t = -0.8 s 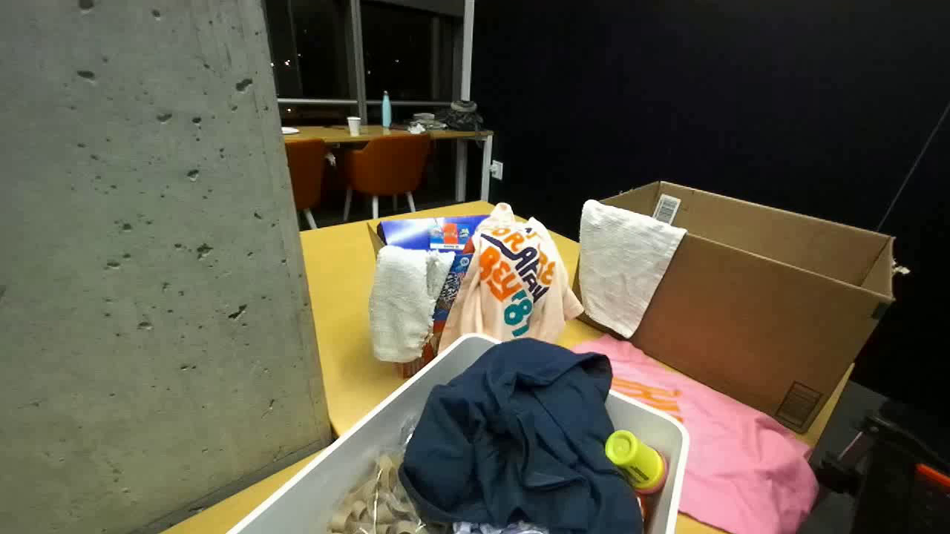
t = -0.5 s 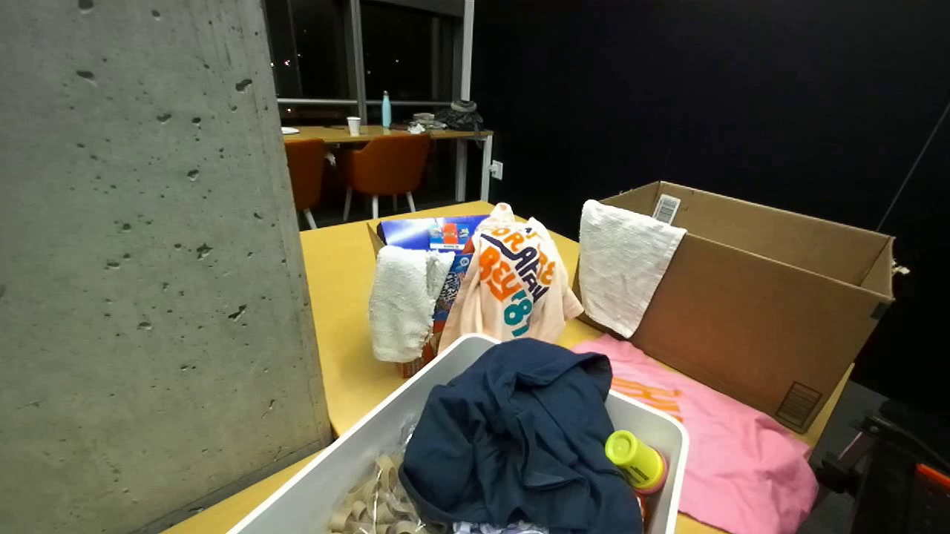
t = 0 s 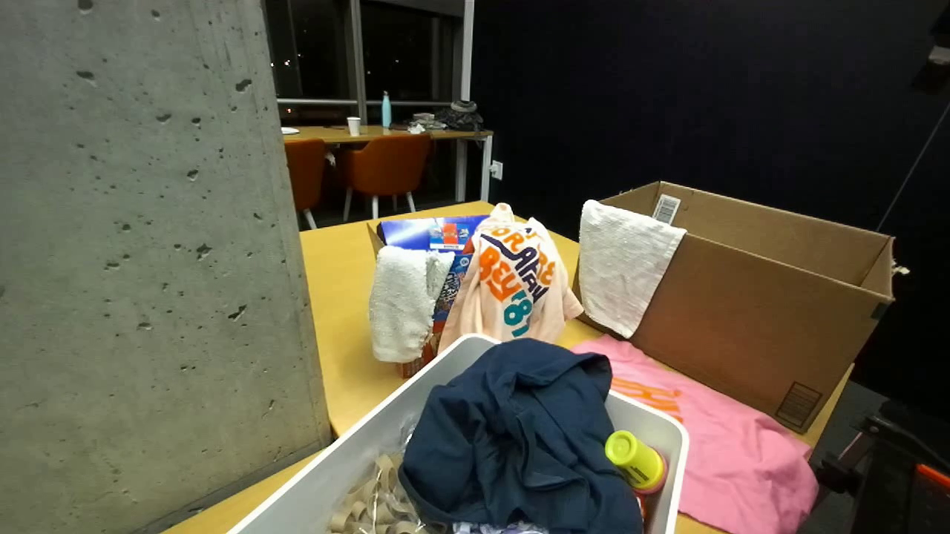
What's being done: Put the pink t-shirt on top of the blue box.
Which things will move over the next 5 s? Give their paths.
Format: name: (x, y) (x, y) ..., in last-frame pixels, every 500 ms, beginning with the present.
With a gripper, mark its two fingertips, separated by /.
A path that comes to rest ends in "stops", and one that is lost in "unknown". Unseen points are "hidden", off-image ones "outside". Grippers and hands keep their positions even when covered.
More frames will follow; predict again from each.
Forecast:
gripper: outside/(928, 88) (868, 125)/(830, 143) (723, 195)/(694, 222) (682, 257)/(656, 288) (687, 325)/(658, 354) (674, 368)/(643, 396) (649, 394)/(618, 423) (621, 411)/(589, 440) (592, 409)/(573, 424) (586, 413)/(582, 416) (627, 387)/(622, 389)

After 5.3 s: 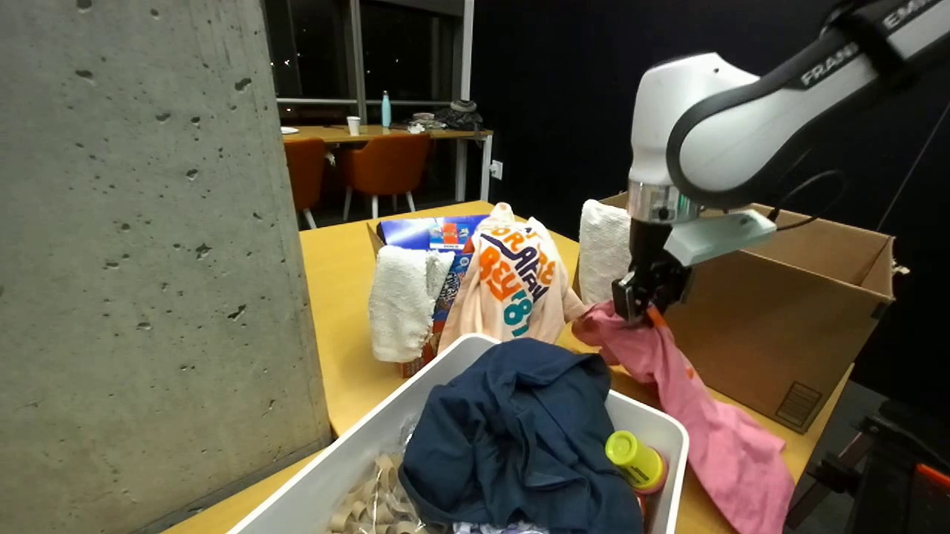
pink t-shirt: (686, 415) (645, 340) (611, 276) (564, 291) (544, 308) (549, 259) (553, 211) (556, 195) (552, 211) (531, 215) (514, 221)
gripper: (651, 327)/(645, 329) (651, 233)/(644, 236) (639, 151)/(631, 157) (563, 153)/(559, 159) (506, 196)/(506, 202) (519, 145)/(518, 150) (559, 85)/(558, 90) (561, 93)/(560, 98) (542, 124)/(541, 129) (489, 126)/(489, 132) (467, 141)/(471, 156)

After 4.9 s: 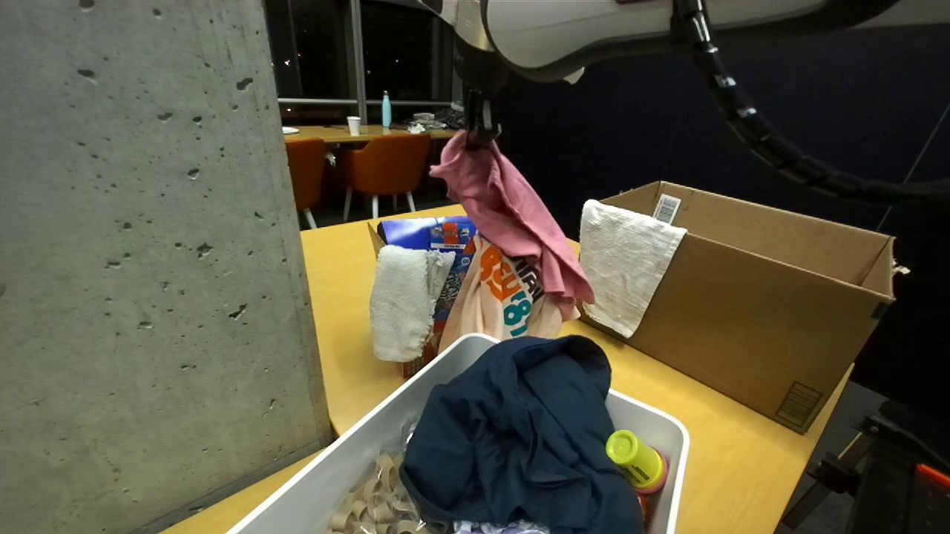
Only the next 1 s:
pink t-shirt: (515, 217) (513, 231) (511, 246)
gripper: (470, 138)/(472, 146) (477, 138)/(485, 169) (526, 146)/(533, 178)

